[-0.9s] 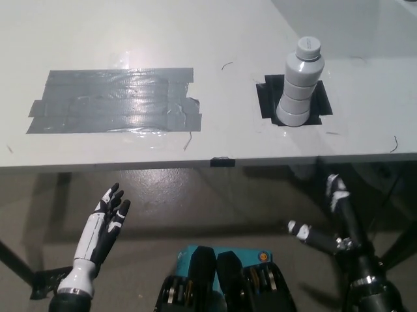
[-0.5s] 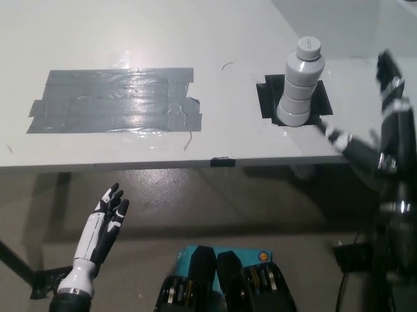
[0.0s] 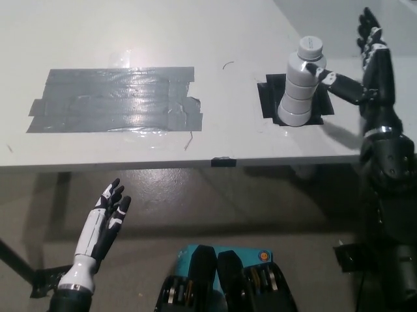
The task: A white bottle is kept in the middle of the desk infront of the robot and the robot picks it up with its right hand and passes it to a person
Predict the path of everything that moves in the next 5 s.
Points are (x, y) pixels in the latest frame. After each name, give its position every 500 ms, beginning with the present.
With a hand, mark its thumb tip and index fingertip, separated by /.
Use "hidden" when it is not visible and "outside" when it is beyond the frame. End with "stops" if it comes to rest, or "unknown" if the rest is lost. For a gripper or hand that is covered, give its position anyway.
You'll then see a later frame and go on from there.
white plastic bottle: (300, 83) (300, 83) (303, 74) (320, 57) (304, 39) (249, 48) (238, 61) (225, 36) hidden hidden hidden
left robot hand: (128, 197)/(119, 179) (128, 194)/(119, 175) (128, 192)/(119, 174) (130, 188)/(120, 169) (131, 188)/(121, 168) (133, 189)/(120, 169) (136, 191)/(121, 171) (139, 193)/(123, 172) (138, 195)/(123, 174) (137, 193)/(124, 174) (140, 191)/(124, 170)
right robot hand: (308, 66)/(367, 8) (288, 89)/(331, 37) (284, 84)/(301, 56) (307, 51)/(316, 49) (293, 31)/(307, 31) (236, 47)/(256, 41) (223, 61)/(244, 50) (207, 66)/(240, 40) (213, 83)/(241, 37) (250, 126)/(280, 64) (275, 209)/(298, 137)

